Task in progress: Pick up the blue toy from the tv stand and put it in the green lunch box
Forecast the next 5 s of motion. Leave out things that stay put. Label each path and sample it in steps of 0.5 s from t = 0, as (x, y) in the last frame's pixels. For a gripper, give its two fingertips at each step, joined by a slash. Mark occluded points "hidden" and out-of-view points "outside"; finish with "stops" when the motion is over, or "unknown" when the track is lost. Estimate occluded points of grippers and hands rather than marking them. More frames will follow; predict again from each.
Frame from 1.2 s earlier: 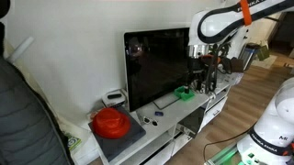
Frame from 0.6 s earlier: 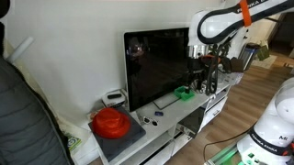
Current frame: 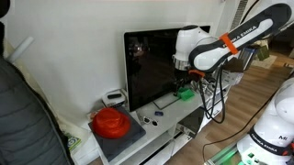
blue toy car: (159, 114) (159, 114) (159, 114) (159, 114) (159, 114) (159, 114) (159, 114) (159, 114) (159, 114) (162, 112) (175, 108)
gripper: (182, 87)/(176, 95) (173, 94)/(168, 101) (172, 98)/(169, 106) (170, 102)/(168, 109) (168, 102)/(167, 110) (163, 106)/(162, 115) (161, 108)/(160, 117) (159, 109)/(157, 117) (158, 112)/(157, 116) (160, 111)/(159, 114) (174, 107)/(173, 109)

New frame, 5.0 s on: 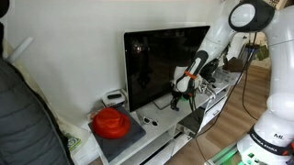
blue toy car: (175, 108) (180, 106) (184, 104) (188, 102) (189, 98) (189, 95) (189, 93) (186, 92) (185, 94) stops
gripper: (174, 107)/(173, 109) (182, 104)/(180, 106) (184, 103)/(181, 104) (190, 101)/(186, 102) (192, 102)/(188, 101) (194, 98)/(190, 96) (191, 93)/(188, 91) (188, 94)/(185, 92) (188, 94)/(185, 92) (192, 94)/(186, 89) (198, 92)/(190, 87)

